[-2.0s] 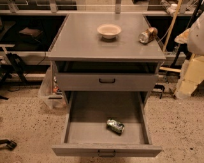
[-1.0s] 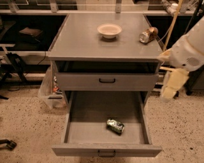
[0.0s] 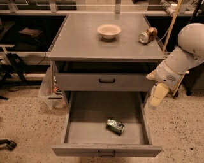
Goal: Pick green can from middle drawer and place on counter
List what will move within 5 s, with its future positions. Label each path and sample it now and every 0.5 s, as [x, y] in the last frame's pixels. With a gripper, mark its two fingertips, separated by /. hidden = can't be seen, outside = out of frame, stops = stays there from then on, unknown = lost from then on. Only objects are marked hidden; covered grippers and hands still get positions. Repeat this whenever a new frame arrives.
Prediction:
green can: [115, 126] [115, 126] [115, 126] [115, 126] [115, 126] [115, 126] [115, 126] [115, 126] [115, 126] [114, 127] [112, 129]
robot gripper: [151, 108]/[147, 77] [137, 110]/[141, 85] [122, 111]/[136, 93] [115, 115]/[129, 95] [108, 118]/[121, 97] [103, 122]/[116, 100] [103, 119]/[117, 98] [106, 122]/[119, 102] [109, 125]/[121, 107] [106, 131]/[117, 114] [104, 135]/[115, 118]

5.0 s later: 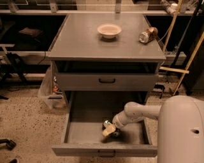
green can: [112, 129] [113, 127] [113, 128] [113, 127] [119, 119] [141, 96] [152, 83] [151, 77] [149, 58] [142, 41] [137, 34]
robot gripper: [104, 135]/[115, 118] [104, 133]/[114, 120] [106, 131]/[113, 122] [107, 129]/[113, 120] [111, 121]/[117, 113] [130, 98]/[138, 88] [141, 84]/[149, 75] [140, 78]/[148, 69] [137, 60]/[146, 49] [130, 43]/[140, 33] [125, 37]/[135, 26]

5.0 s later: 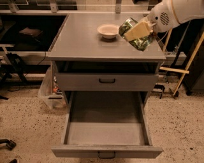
green can: [137, 34] [143, 18] [142, 7] [141, 5] [144, 18] [143, 22] [140, 31] [139, 37] [138, 39] stops
robot gripper: [125, 37]/[135, 26] [131, 20]/[140, 10] [132, 8]/[140, 3] [132, 7]/[139, 3] [135, 22]/[142, 12] [134, 26]/[141, 17] [132, 34]/[139, 25] [130, 41]/[138, 32] [130, 43]/[137, 34] [129, 43]/[138, 33] [126, 45]/[138, 29]

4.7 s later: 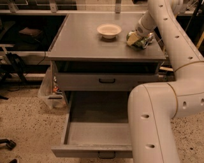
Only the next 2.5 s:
robot gripper: [128, 44]/[138, 32] [125, 46]/[138, 27] [121, 38]/[135, 16] [112, 22]/[127, 3] [102, 11]/[118, 0] [98, 9]/[115, 0]

